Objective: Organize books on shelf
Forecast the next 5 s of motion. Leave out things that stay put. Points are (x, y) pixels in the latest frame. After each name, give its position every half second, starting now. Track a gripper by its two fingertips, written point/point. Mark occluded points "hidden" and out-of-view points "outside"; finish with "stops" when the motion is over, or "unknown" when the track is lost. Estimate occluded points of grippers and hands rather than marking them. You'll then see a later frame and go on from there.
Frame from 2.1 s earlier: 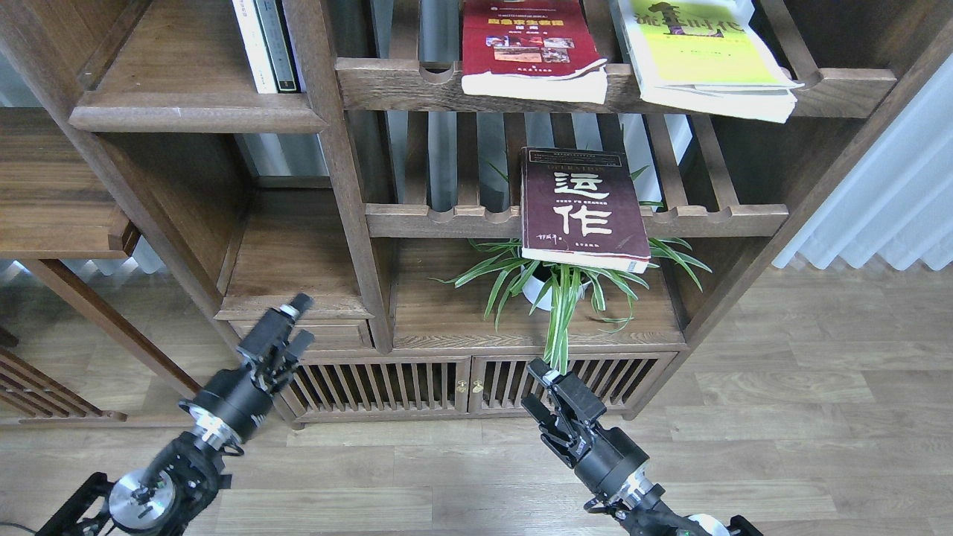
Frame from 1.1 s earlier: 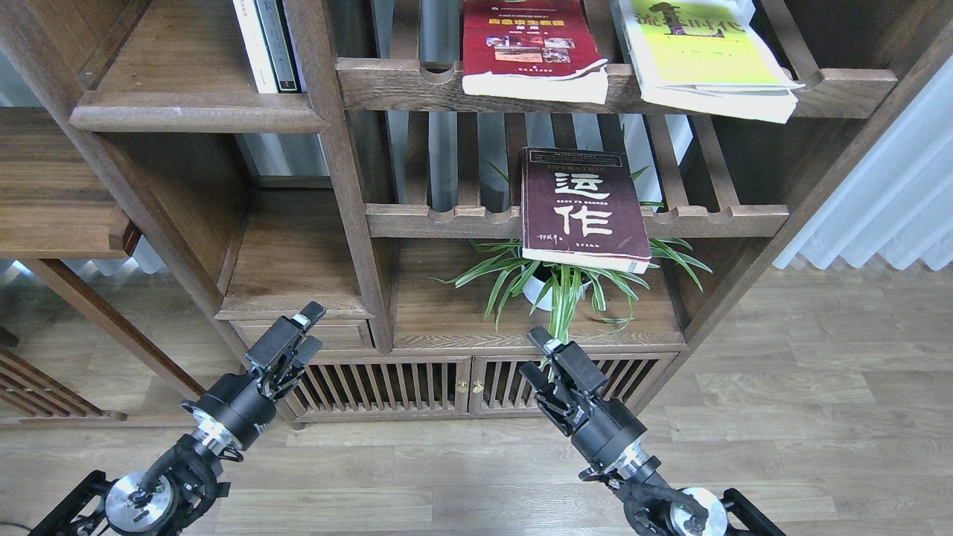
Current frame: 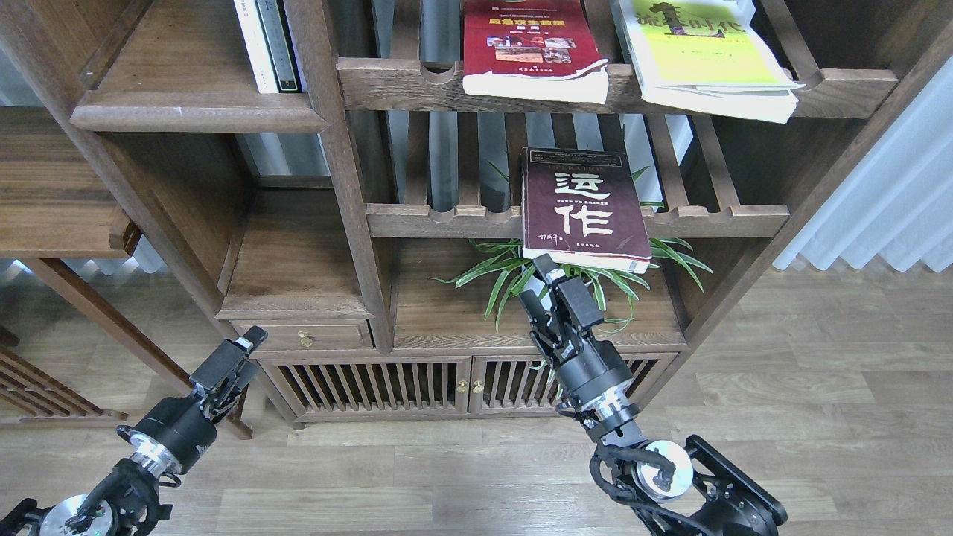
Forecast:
maroon book with large white characters: (582, 207) (582, 207) (582, 207) (582, 207) (583, 206) (587, 203) (566, 226) (488, 334) (443, 387) (421, 422) (416, 443)
robot's left gripper: (243, 326)/(296, 364) (241, 329)/(293, 366) (240, 332)/(292, 369) (239, 333)/(292, 370) (237, 332)/(290, 368) (235, 336)/(288, 372) (244, 354)/(298, 390) (243, 342)/(300, 367) (315, 382)/(365, 417) (345, 402)/(392, 440) (384, 434)/(422, 475)
robot's right gripper: (552, 271)/(496, 296) (550, 267)/(495, 288) (596, 247)/(542, 258) (591, 247)/(538, 258) (576, 235)/(543, 240) (569, 230)/(566, 230) (543, 273)/(539, 273) (482, 372)/(478, 374) (447, 424)/(443, 427) (426, 462)/(422, 466) (421, 490)/(416, 496)

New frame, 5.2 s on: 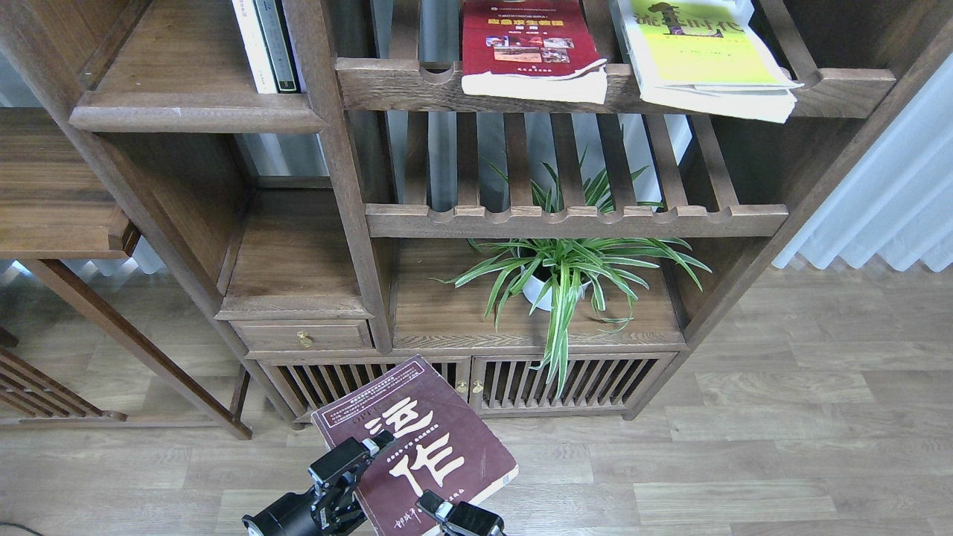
maroon book with large white characters: (414, 451) (412, 458) (411, 462) (389, 461) (323, 445) (240, 388) (180, 331) (151, 280) (113, 170) (129, 72) (108, 39)
robot's left gripper: (387, 440)/(422, 479) (352, 414)/(384, 447) (384, 451)/(386, 453) (349, 443)/(350, 445) (319, 428)/(320, 429) (219, 376)/(220, 378) (174, 317)/(175, 319) (140, 256)/(142, 258) (59, 117)/(62, 119) outside outside
robot's right gripper: (420, 496)/(415, 502) (419, 509)/(414, 515) (416, 514)/(411, 521) (444, 499)/outside (465, 478)/outside (468, 469)/(423, 529) (473, 462)/(427, 520) stops

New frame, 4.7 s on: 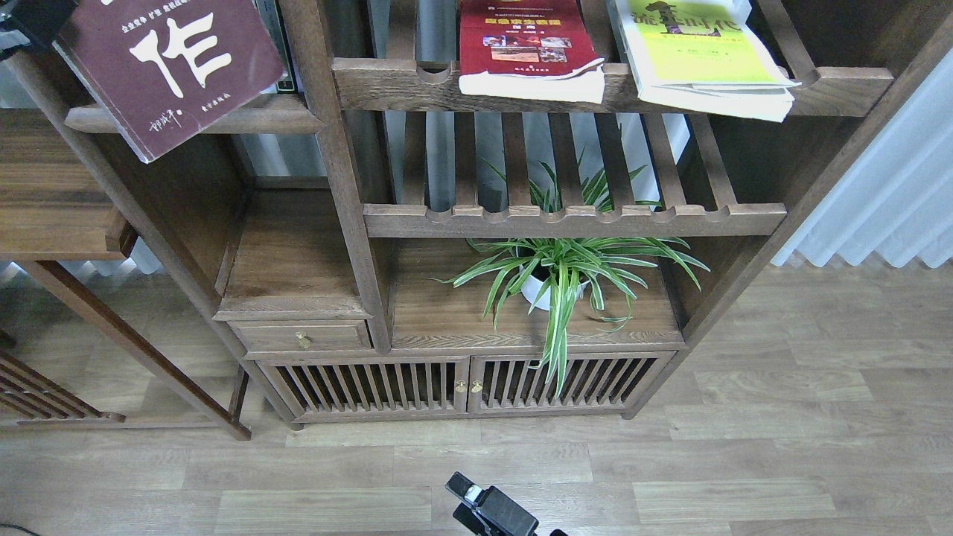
maroon book with large white characters: (164, 48) (70, 33) (106, 29) (170, 24) (177, 19) (195, 13) (230, 10) (244, 12) (234, 16) (192, 13) (185, 10)
robot's right gripper: (473, 463)/(428, 521) (474, 463)/(429, 521) (474, 463)/(429, 520) (476, 461)/(430, 519) (493, 428)/(446, 480) (494, 422)/(447, 474) (494, 419)/(447, 471) (495, 418)/(448, 469) (501, 413)/(453, 463) stops

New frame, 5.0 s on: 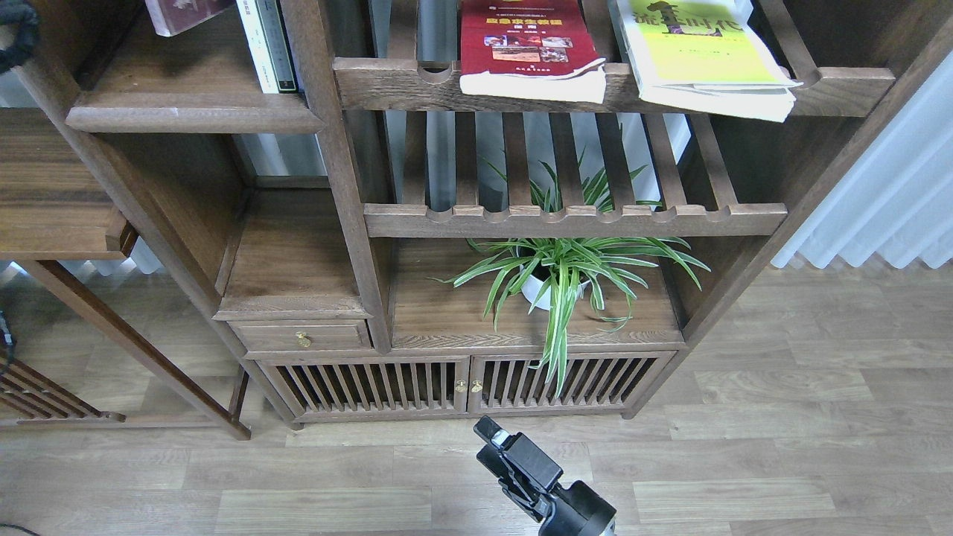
maroon book with large white characters: (185, 10) (166, 11) (213, 36) (213, 37) (213, 37) (216, 37) (219, 37) (227, 40) stops
robot's left gripper: outside outside outside outside outside outside outside outside (111, 79)/(210, 111) (179, 255)/(252, 286) (158, 265)/(231, 294)
robot's right gripper: (501, 409)/(453, 458) (501, 408)/(453, 457) (502, 407)/(453, 457) (506, 404)/(457, 453) (512, 399)/(462, 446) (513, 397)/(464, 444) (513, 397)/(464, 444) (516, 395)/(466, 442) (536, 343)/(481, 381) (528, 284)/(471, 325) (598, 161)/(529, 189)

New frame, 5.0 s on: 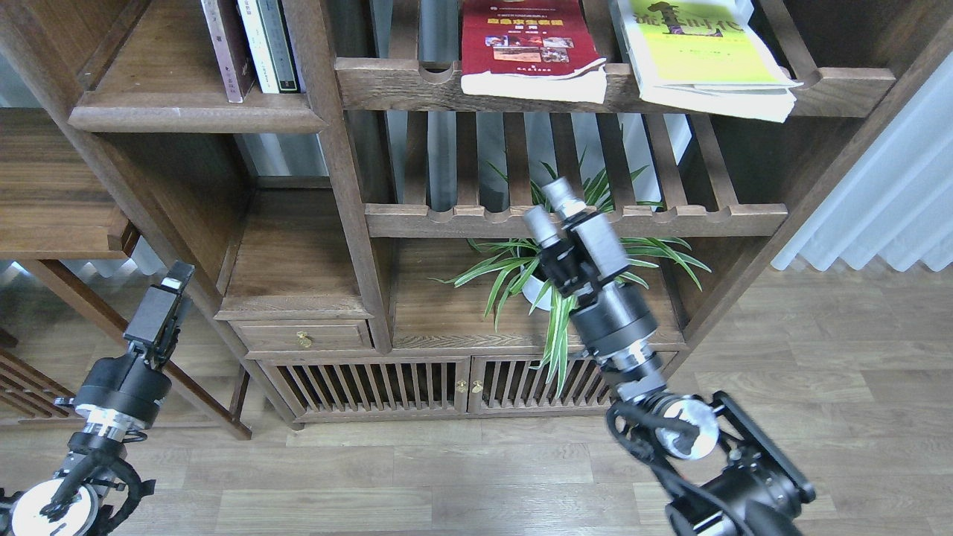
yellow-green book: (703, 48) (703, 48) (703, 48) (703, 48) (703, 48) (703, 48) (703, 48) (686, 88) (657, 155) (602, 254) (469, 395)
robot's left gripper: (158, 265)/(231, 294) (158, 269)/(230, 297) (157, 266)/(230, 295) (158, 264)/(231, 292) (160, 264)/(233, 293) (161, 264)/(233, 292) (161, 263)/(234, 291) (162, 262)/(234, 291) (176, 271)/(245, 300) (228, 326)/(288, 357) (294, 371)/(350, 398)
robot's right gripper: (595, 163)/(527, 191) (694, 99)/(616, 114) (710, 93)/(634, 105) (711, 80)/(635, 90) (734, 71)/(658, 78) (738, 76)/(667, 81) (743, 74)/(704, 75) (736, 84)/(730, 84) (680, 215)/(675, 216) (622, 319)/(618, 320) (503, 406)/(499, 408)

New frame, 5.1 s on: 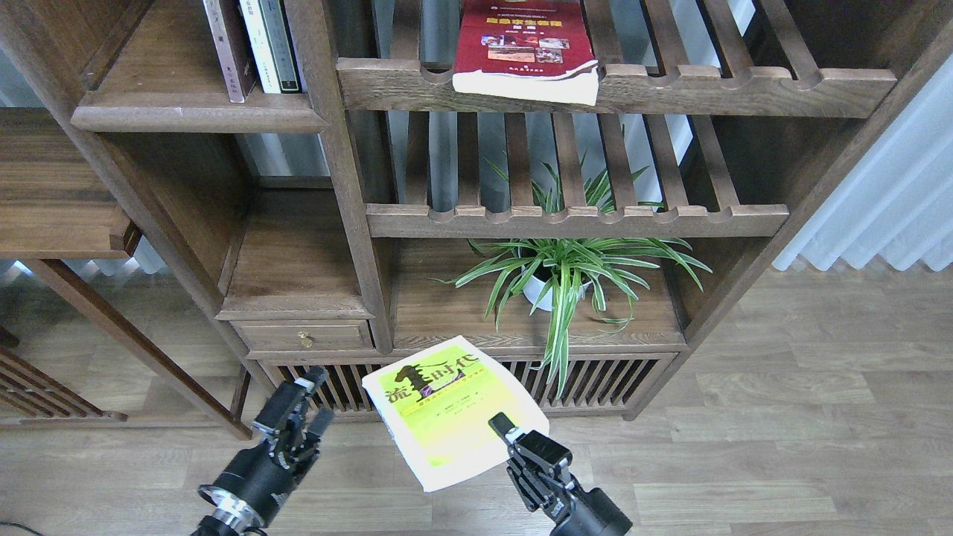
yellow-green book: (453, 412) (438, 426) (433, 429) (415, 425) (347, 406) (231, 337) (132, 210) (37, 31) (15, 2) hidden hidden
robot's left gripper: (304, 375)/(359, 402) (369, 407)/(421, 440) (402, 401)/(404, 402) (400, 398)/(400, 398) (309, 368)/(309, 368) (218, 293)/(218, 293) (56, 149)/(56, 150) outside outside outside outside
robot's right gripper: (496, 412)/(492, 415) (477, 428)/(473, 431) (461, 444)/(457, 447) (463, 442)/(455, 449) (485, 430)/(448, 465) (495, 422)/(458, 457) (499, 419)/(462, 453) (500, 419)/(464, 453) stops

